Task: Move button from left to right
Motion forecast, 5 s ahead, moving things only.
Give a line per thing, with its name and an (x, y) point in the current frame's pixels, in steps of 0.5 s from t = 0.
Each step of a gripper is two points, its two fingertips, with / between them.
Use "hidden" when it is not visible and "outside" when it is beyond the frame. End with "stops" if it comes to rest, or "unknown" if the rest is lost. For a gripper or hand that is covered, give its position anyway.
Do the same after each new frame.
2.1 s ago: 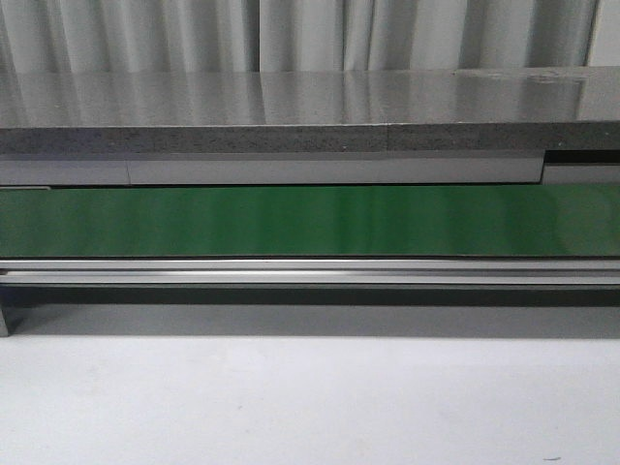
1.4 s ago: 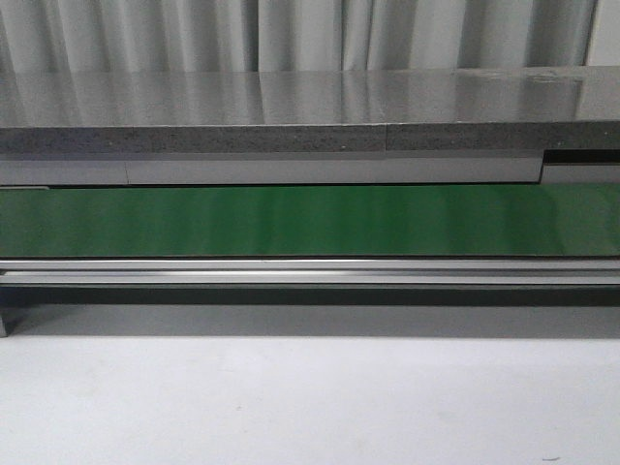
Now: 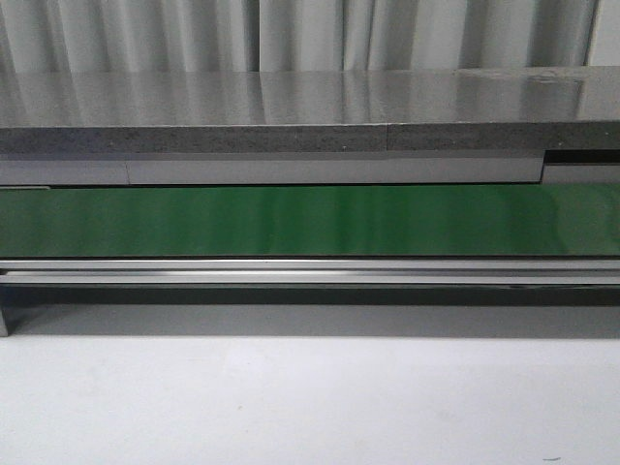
yellow push button with black body: hidden hidden hidden hidden hidden hidden hidden hidden hidden (15, 205) (43, 211)

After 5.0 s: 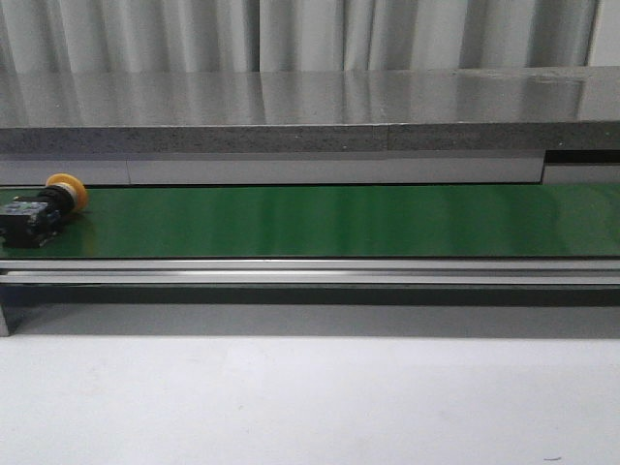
yellow push button with black body: (43, 211) (83, 211) (128, 211) (172, 211) (216, 210) (260, 209) (308, 209) (355, 209) (401, 208) (449, 208) (482, 209)
robot's right gripper: outside outside outside outside outside outside outside outside (520, 124)/(584, 132) (446, 176)/(502, 178) (455, 234)/(502, 228)

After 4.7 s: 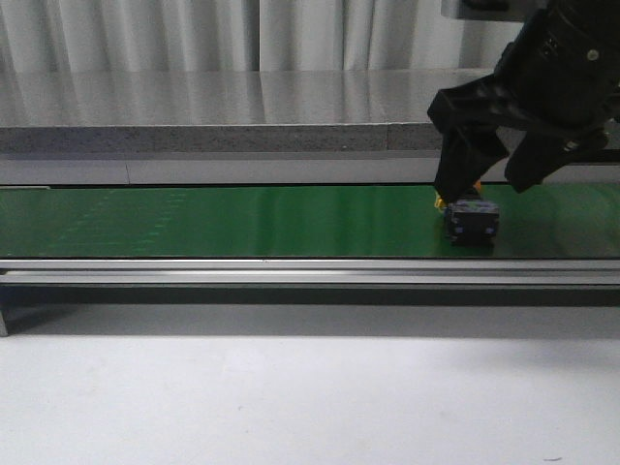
yellow push button with black body: (468, 208) (492, 209) (604, 80) hidden hidden hidden hidden hidden hidden hidden hidden
robot's right gripper: (449, 200)/(503, 197) (460, 224)/(495, 219) (583, 107)/outside outside outside outside outside outside outside outside outside

